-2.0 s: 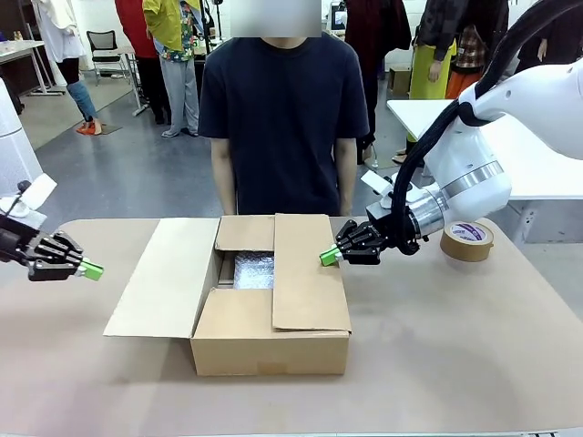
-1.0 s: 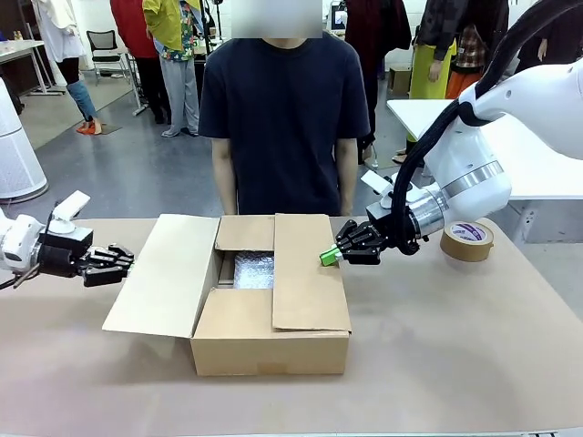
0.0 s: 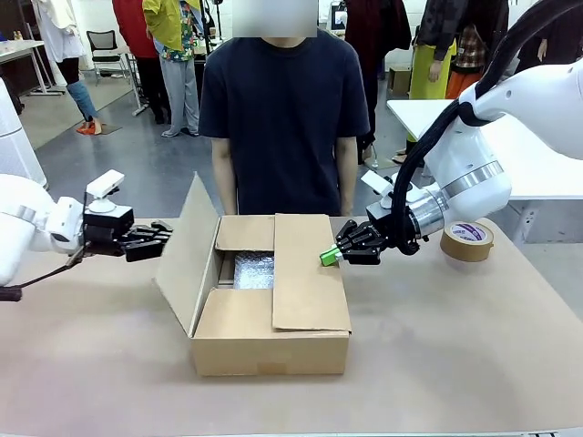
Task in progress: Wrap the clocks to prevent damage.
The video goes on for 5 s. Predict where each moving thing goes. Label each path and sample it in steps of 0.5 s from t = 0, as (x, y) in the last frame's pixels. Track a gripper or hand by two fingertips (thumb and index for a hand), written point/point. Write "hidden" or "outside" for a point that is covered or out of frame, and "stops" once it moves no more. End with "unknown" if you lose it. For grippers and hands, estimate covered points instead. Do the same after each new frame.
roll of brown packing tape: (466, 241) (467, 241) (467, 241) (467, 240) hidden hidden (280, 189) (277, 220) (272, 226) (268, 232) (269, 233)
hand on the left: outside outside outside outside (290, 207)/(283, 210) (284, 197)/(281, 203) (279, 187)/(280, 196) (272, 237)/(275, 246) (275, 289)/(278, 301) (278, 341)/(281, 356) (284, 325)/(281, 354)
hand on the right: outside outside outside (430, 212)/(441, 220) (392, 200)/(401, 214) (332, 180)/(343, 193) (271, 160)/(284, 171) (266, 194)/(288, 210) (265, 204)/(285, 221) (264, 215)/(281, 231) (266, 217)/(283, 233)
robot's left gripper: (193, 246)/(194, 246) (223, 261)/(223, 261) (226, 268)/(226, 268) stops

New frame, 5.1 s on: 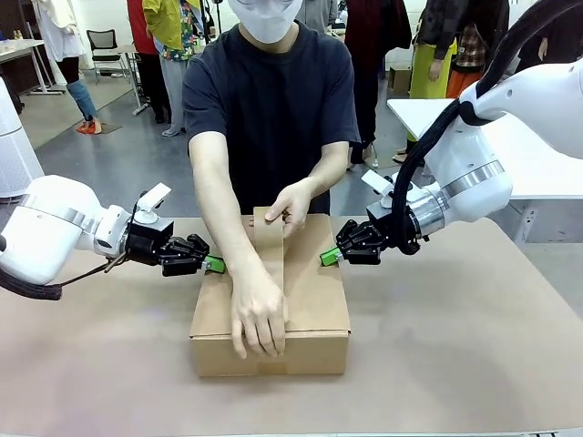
roll of brown packing tape: (269, 233) (270, 232) (269, 233) (268, 233) (270, 216) (271, 198) (271, 208) (272, 214) (274, 213) (296, 205) (455, 228)
hand on the left: (286, 320)/(281, 352) (290, 331)/(271, 354) (268, 327)/(256, 351) (296, 326)/(280, 355) (296, 330)/(275, 358) (296, 329)/(276, 357) (296, 329)/(276, 357) (302, 309)/(284, 342) (292, 252)/(289, 275) (282, 216)/(291, 228) (282, 219)/(293, 228)
hand on the right: (267, 218)/(283, 233) (268, 217)/(284, 232) (266, 216)/(284, 232) (264, 213)/(282, 229) (265, 189)/(279, 202) (267, 173)/(281, 187) (268, 192)/(281, 202) (271, 202)/(284, 210) (269, 199)/(283, 211) (285, 192)/(296, 205) (437, 205)/(452, 212)

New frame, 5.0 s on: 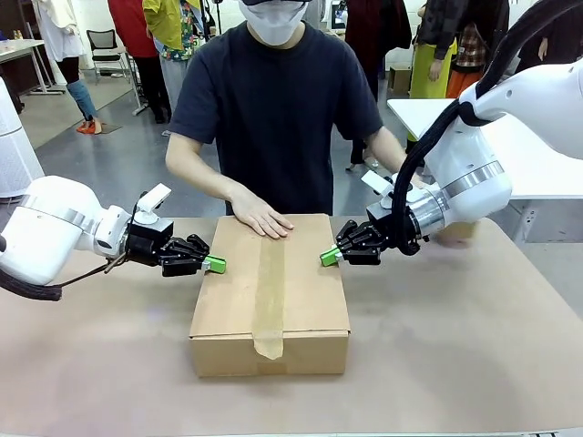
brown cardboard box: (271, 295) (271, 295) (271, 295) (271, 295) (271, 295) (270, 292) (277, 276) (317, 220) (369, 173) (415, 145) (448, 137)
roll of brown packing tape: (455, 228) (476, 235) stops
hand on the left: (282, 219)/(293, 228) (247, 204)/(240, 207) (235, 230)/(230, 243) (223, 230)/(219, 243) (237, 199)/(231, 208) (208, 229)/(207, 251) (230, 203)/(219, 234) (254, 169)/(250, 203) (304, 144)/(315, 169) (357, 130)/(380, 147) (398, 131)/(424, 143)
hand on the right: (437, 205)/(452, 212) (415, 195)/(433, 191) (339, 226)/(344, 240) (332, 228)/(336, 242) (342, 186)/(348, 197) (334, 231)/(341, 255) (319, 202)/(335, 231) (329, 164)/(344, 188) (354, 130)/(359, 147) (371, 113)/(379, 125) (395, 110)/(406, 119)
robot's left gripper: (226, 267)/(226, 267) (226, 267)/(226, 267) (221, 264)/(221, 264) (164, 222)/(164, 222) (105, 219)/(105, 219) (108, 222)/(108, 222) (108, 221)/(108, 221) (108, 221)/(108, 221) (95, 226)/(108, 212) (89, 227)/(108, 207) (82, 227)/(107, 201)
robot's right gripper: (322, 261)/(322, 262) (322, 261)/(322, 261) (324, 258)/(324, 258) (362, 228)/(362, 228) (417, 210)/(417, 211) (415, 213)/(415, 213) (415, 212)/(415, 212) (415, 212)/(415, 212) (415, 203)/(421, 218) (411, 203)/(418, 222) (415, 196)/(427, 225)

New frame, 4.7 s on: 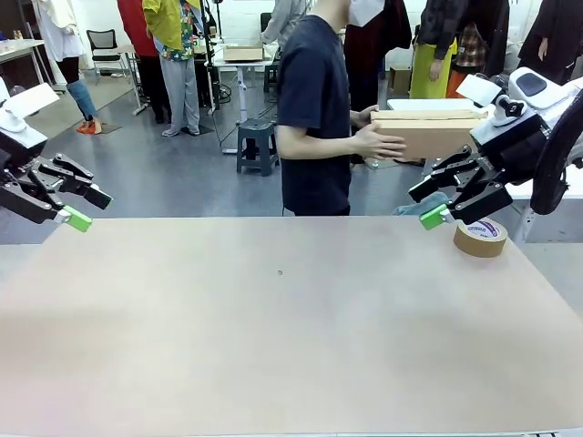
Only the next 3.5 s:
brown cardboard box: (433, 136) (459, 138) (485, 141) (505, 143) (516, 144) stops
hand on the left: (378, 126)/(404, 139) (412, 134)/(437, 146) (446, 143)/(470, 153) (472, 148)/(496, 157) (485, 146)/(511, 157) stops
hand on the right: (377, 107)/(387, 117) (408, 111)/(418, 121) (438, 115)/(449, 124) (458, 118)/(469, 126) stops
robot's left gripper: (85, 228)/(108, 203) (81, 228)/(107, 201) (80, 229)/(105, 202) (81, 219)/(105, 194) (57, 176)/(81, 161) (54, 181)/(74, 168) stops
robot's right gripper: (413, 199)/(422, 223) (415, 196)/(427, 225) (415, 196)/(427, 225) (416, 193)/(428, 222) (466, 153)/(483, 175) (492, 172)/(512, 194) stops

